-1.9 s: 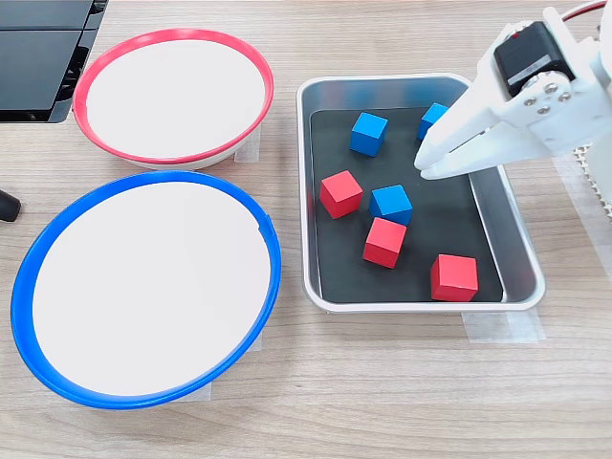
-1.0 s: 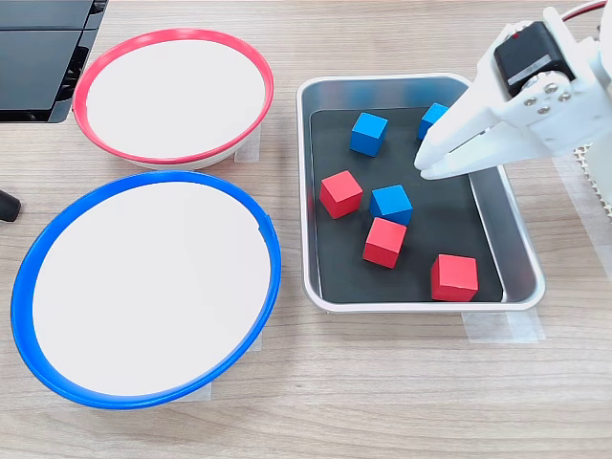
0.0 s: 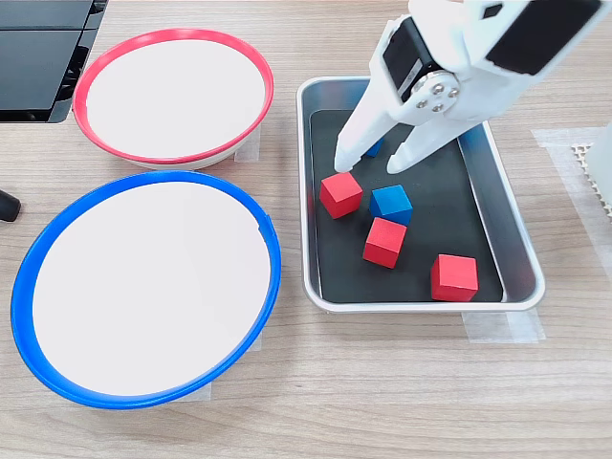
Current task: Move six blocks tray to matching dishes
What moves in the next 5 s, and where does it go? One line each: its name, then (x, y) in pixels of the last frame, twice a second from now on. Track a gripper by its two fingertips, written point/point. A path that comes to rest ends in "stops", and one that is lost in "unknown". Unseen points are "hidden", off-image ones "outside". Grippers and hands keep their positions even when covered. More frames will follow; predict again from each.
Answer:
blue block: (391, 206) (395, 208) (404, 213) (446, 206) (268, 251) (159, 274) (133, 276) stops
red block: (384, 242) (384, 242) (384, 242) (384, 242) (384, 242) (384, 242) (384, 242) (389, 232) (372, 174) (215, 96) (180, 119)
gripper: (383, 175)/(345, 172) (427, 188)/(392, 197) (412, 203)/(379, 209) (446, 207)/(433, 213) (242, 210)/(224, 211) (223, 263)/(211, 266) (421, 195)/(396, 224) (402, 236)/(387, 261) (418, 167)/(411, 178) (216, 97)/(199, 98) (294, 78)/(288, 80)

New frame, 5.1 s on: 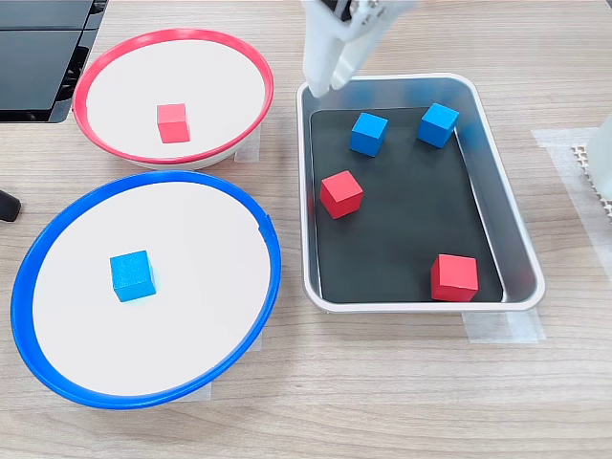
red block: (340, 194) (340, 195) (337, 168) (274, 85) (192, 112) (192, 112) (192, 112) (192, 112) hidden (192, 112) (192, 112)
blue block: (368, 134) hidden hidden (368, 134) (368, 134) (368, 134) (371, 135) (388, 141) (163, 292) (140, 315) (148, 312)
gripper: (333, 93)/(325, 97) (352, 184)/(320, 207) (370, 187)/(360, 196) (258, 66)/(243, 67) (255, 76)/(233, 80) (384, 110)/(355, 140) (376, 117)/(363, 137) (391, 129)/(386, 140) (220, 177)/(161, 191) (394, 150)/(376, 166) (463, 224)/(452, 233)

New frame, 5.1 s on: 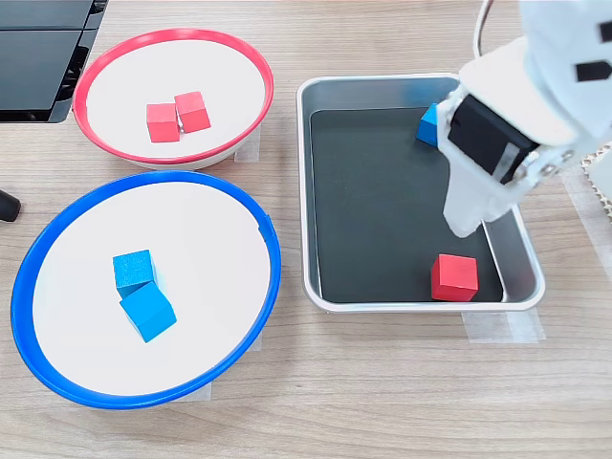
red block: (192, 112) (192, 112) (192, 112) (192, 112) (186, 106) (171, 93) stops
red block: (454, 277) (454, 277) (458, 278) (442, 249) (347, 181) (188, 125) stops
blue block: (437, 125) hidden (437, 125) (437, 125) hidden (437, 125) (437, 125) (437, 125) (436, 125) (427, 127) (331, 128)
gripper: (481, 225)/(467, 233) (466, 251)/(423, 253) (482, 266)/(441, 270) (468, 280)/(446, 282) (291, 76)/(272, 73) (275, 27)/(271, 26) (423, 93)/(408, 111) (440, 93)/(429, 113) (446, 106)/(436, 128) (425, 117)/(419, 136) (351, 128)/(344, 137)

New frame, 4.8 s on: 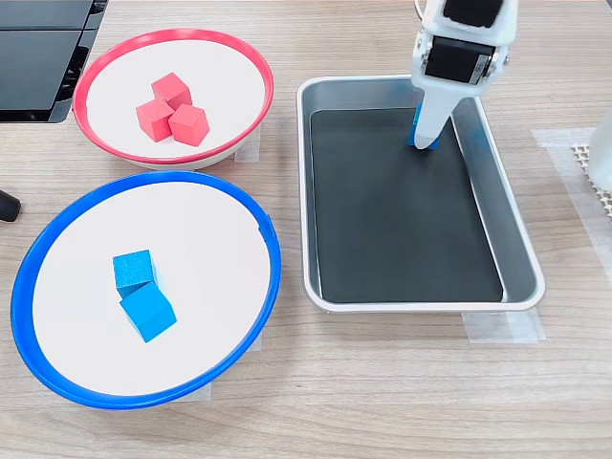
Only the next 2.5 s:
blue block: (148, 312) (148, 312) (132, 311) (122, 311) stops
blue block: (426, 127) (188, 129) (182, 219) (178, 273) stops
gripper: (425, 126)/(423, 135) (192, 131)/(170, 134) (249, 128)/(247, 128) (394, 159)/(394, 159) (414, 165)/(414, 165) (414, 165)/(414, 165)

